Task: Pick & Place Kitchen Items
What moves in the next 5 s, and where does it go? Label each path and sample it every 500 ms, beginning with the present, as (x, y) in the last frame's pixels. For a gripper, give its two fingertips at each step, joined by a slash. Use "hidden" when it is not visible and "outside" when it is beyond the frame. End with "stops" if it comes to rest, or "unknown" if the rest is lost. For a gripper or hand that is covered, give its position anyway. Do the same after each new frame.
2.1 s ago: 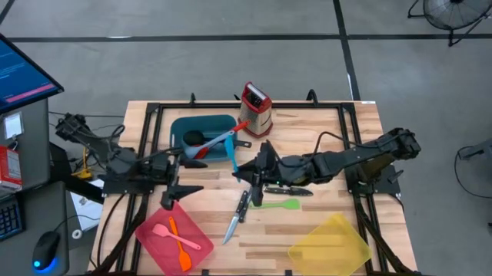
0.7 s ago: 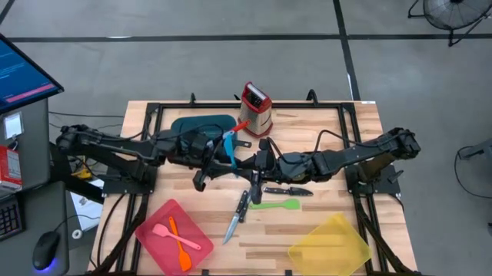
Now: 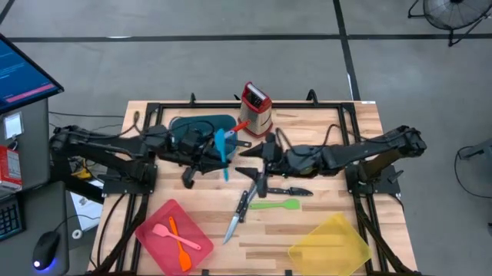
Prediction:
blue silicone spoon: (222, 152) (191, 186) (184, 224) (180, 241) stops
green spatula: (277, 205) (277, 205) (277, 205) (277, 205) (277, 205) (277, 205) (277, 205) (277, 205) (276, 204) (275, 202) (272, 196)
robot's left gripper: (230, 165)/(230, 165) (191, 193)/(191, 194) (176, 226)/(176, 227) (169, 238)/(169, 239) (170, 238)/(169, 239) (170, 236)/(167, 242) (173, 231)/(167, 243) (174, 229)/(169, 242) stops
robot's right gripper: (235, 168)/(239, 154) (251, 178)/(255, 161) (254, 180)/(258, 164) (255, 180)/(259, 164) (264, 185)/(269, 170) (272, 207)/(274, 190) (288, 215)/(288, 196) (295, 214)/(293, 195) (294, 211)/(294, 201) (293, 207)/(293, 204) (290, 202)/(291, 200)

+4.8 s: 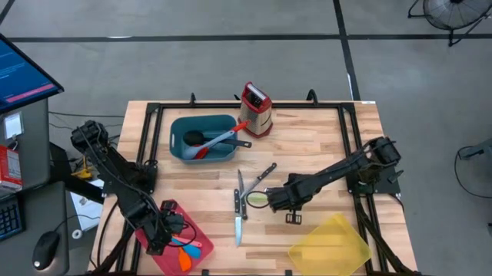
green spatula: (274, 199) (269, 190) (251, 166) (254, 159) (240, 162) (229, 164) (226, 164) (220, 169) (207, 184) (190, 204) (170, 232)
robot's left gripper: (174, 229)/(170, 242) (181, 213)/(179, 225) (181, 184)/(180, 195) (182, 181)/(181, 193) (187, 156)/(185, 175) (218, 157)/(215, 175) (234, 166)/(229, 183) (236, 171)/(235, 174) (230, 177)/(230, 177) (190, 214)/(190, 214) (167, 242)/(167, 242)
robot's right gripper: (292, 203)/(292, 201) (285, 199)/(285, 197) (263, 184)/(263, 182) (254, 179)/(254, 177) (240, 181)/(240, 179) (228, 184)/(228, 182) (228, 182)/(227, 180) (228, 184)/(228, 182) (230, 186)/(230, 177) (243, 201)/(241, 188) (243, 201)/(242, 189)

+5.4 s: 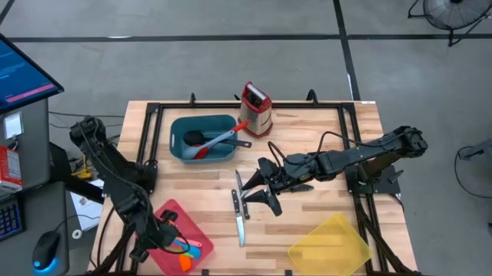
dark-bladed knife: (289, 189) (289, 189) (289, 189) (289, 189) (289, 189) (289, 190) (283, 191) (268, 186) (238, 199) (184, 239) (162, 255)
robot's left gripper: (163, 249)/(163, 249) (159, 242)/(159, 242) (160, 240)/(158, 244) (165, 236)/(160, 248) (175, 226)/(171, 240) (181, 205)/(177, 217) (183, 202)/(180, 215) (184, 200)/(181, 213) (185, 197)/(183, 209) (185, 196)/(184, 209) (180, 218)/(174, 233)
robot's right gripper: (243, 200)/(242, 189) (243, 200)/(242, 189) (247, 201)/(247, 190) (274, 192)/(277, 180) (280, 194)/(281, 180) (282, 197)/(283, 185) (277, 194)/(277, 190) (255, 187)/(256, 183) (270, 183)/(270, 183) (263, 176)/(263, 176) (252, 188)/(252, 185)

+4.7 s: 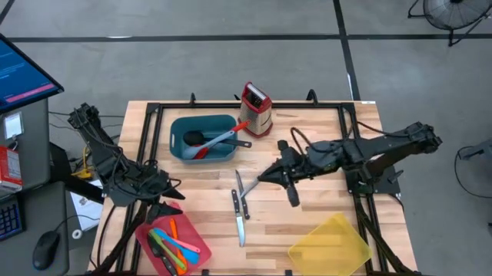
robot's left gripper: (184, 199)/(182, 212) (171, 238)/(160, 251) (166, 247)/(158, 260) (167, 256)/(158, 268) (167, 254)/(158, 265) (163, 254)/(154, 265) (163, 254)/(157, 262) (161, 256)/(160, 257) (159, 248)/(159, 248) (159, 253)/(157, 254) (173, 254)/(161, 264)
robot's right gripper: (258, 179)/(258, 179) (252, 195)/(252, 191) (253, 197)/(253, 193) (253, 197)/(253, 192) (255, 197)/(254, 193) (255, 197)/(255, 193) (255, 194)/(255, 190) stops

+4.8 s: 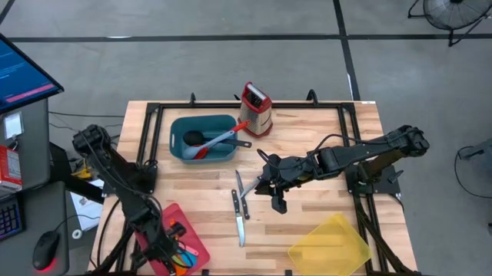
blue silicone spoon: (178, 249) (178, 249) (178, 249) (178, 249) (178, 249) (178, 249) (179, 246) (181, 241) stops
orange spatula: (177, 251) (177, 251) (177, 251) (177, 251) (177, 251) (177, 251) (179, 247) (181, 242) stops
robot's left gripper: (168, 256)/(159, 263) (174, 260)/(162, 270) (170, 258)/(159, 268) (166, 260)/(154, 270) (166, 260)/(156, 268) (165, 257)/(160, 261) (166, 256)/(163, 258) (171, 246)/(171, 246) (168, 254)/(167, 255) (175, 253)/(164, 263) (175, 248)/(167, 258)

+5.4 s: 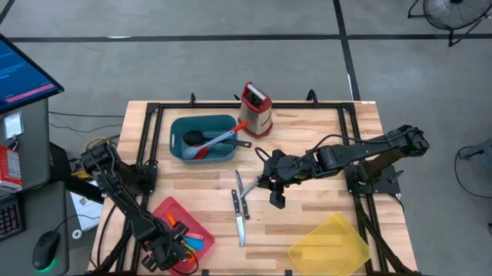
dark-bladed knife: (168, 251) (168, 251) (177, 232) (185, 213) (195, 192) (210, 168) (225, 165) (231, 161) (236, 160) (239, 159) (241, 159)
robot's left gripper: (174, 246)/(166, 255) (172, 247)/(170, 250) (174, 243)/(172, 245) (180, 235)/(179, 238) (202, 185)/(201, 188) (212, 159)/(212, 162) (229, 162)/(229, 165) (233, 155)/(233, 159) (240, 158)/(240, 161) (243, 157)/(243, 160) (243, 152)/(243, 160)
robot's right gripper: (257, 185)/(258, 182) (257, 185)/(258, 181) (257, 185)/(257, 181) (256, 185)/(257, 181) (245, 175)/(246, 171) (236, 164)/(239, 152) (234, 155)/(238, 141) (234, 154)/(237, 140) (233, 153)/(236, 138) (234, 147)/(236, 139) (237, 142)/(238, 137)

